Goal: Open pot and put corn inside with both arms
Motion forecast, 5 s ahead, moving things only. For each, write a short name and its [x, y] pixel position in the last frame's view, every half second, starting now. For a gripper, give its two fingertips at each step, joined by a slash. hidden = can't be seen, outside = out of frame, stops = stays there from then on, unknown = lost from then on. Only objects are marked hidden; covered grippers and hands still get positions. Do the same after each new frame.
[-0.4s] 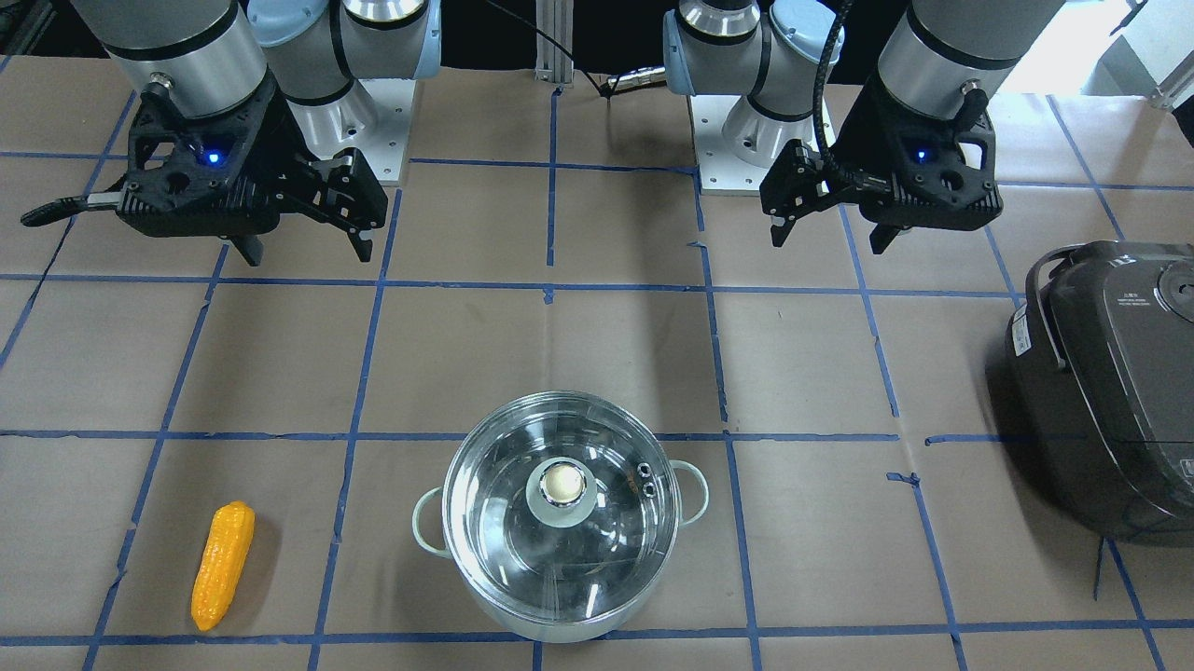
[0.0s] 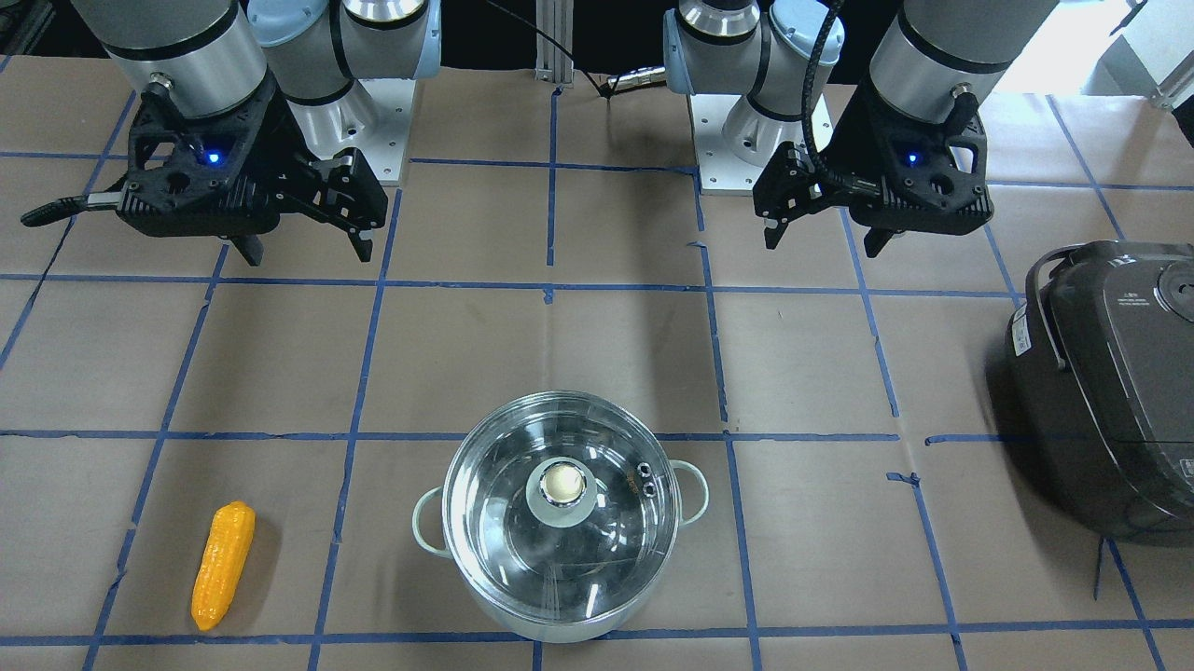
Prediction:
yellow corn cob: [222, 565] [222, 565] [222, 565] [221, 565] [219, 565] [216, 565] [215, 522] [213, 477] [329, 496] [460, 523] [561, 544]
glass pot lid: [560, 505] [560, 505] [560, 505] [560, 505] [560, 505] [560, 505] [559, 505] [558, 505] [649, 518] [751, 531] [830, 542]
robot's left gripper: [861, 253]/[770, 245] [859, 257]/[769, 249] [810, 314]/[716, 304] [657, 408]/[565, 398] [598, 459]/[508, 450] [593, 482]/[506, 475] [590, 486]/[510, 480] [576, 491]/[529, 489] [639, 483]/[588, 479] [839, 517]/[790, 511] [848, 530]/[806, 523]
robot's right gripper: [370, 255]/[270, 258] [367, 256]/[267, 259] [298, 293]/[201, 288] [220, 457]/[132, 451] [236, 555]/[159, 553] [245, 563]/[181, 562] [233, 556]/[201, 555] [222, 480]/[184, 480] [356, 447]/[316, 449] [530, 496]/[494, 497] [584, 527]/[550, 527]

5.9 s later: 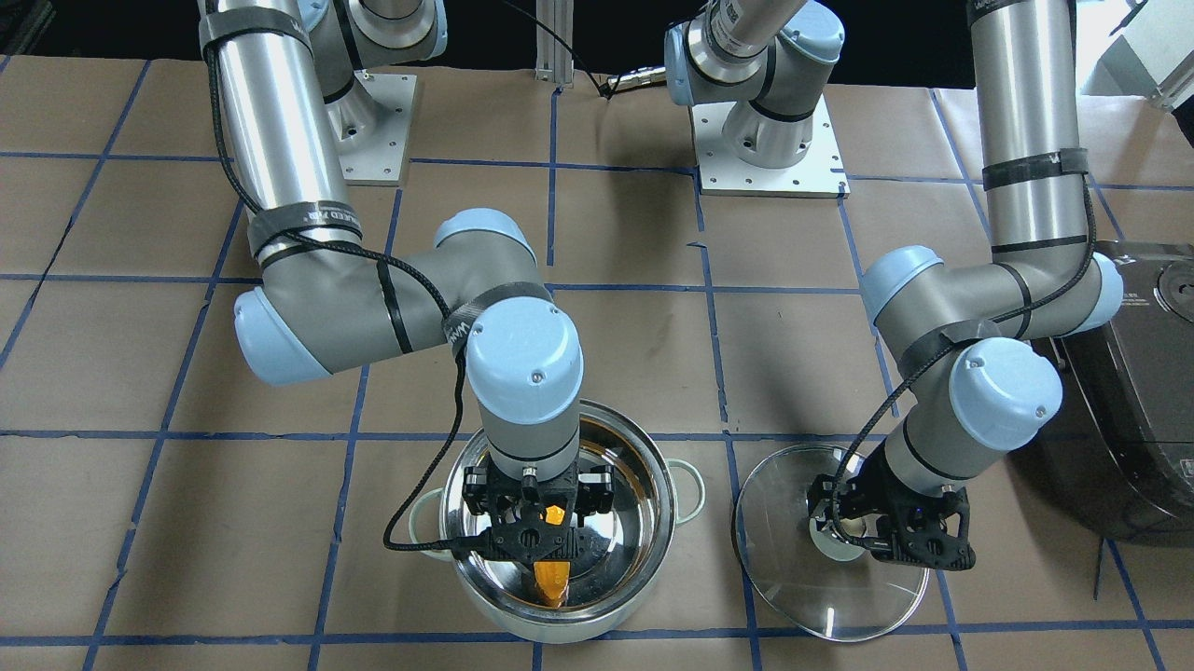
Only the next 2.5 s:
robot's left gripper: [868, 529]/[821, 524] [902, 482]/[825, 473] [888, 344]/[802, 328] [839, 277]/[748, 256] stops
robot's right gripper: [576, 515]/[513, 514] [470, 380]/[378, 370] [365, 236]/[292, 223] [369, 214]/[276, 200] stops

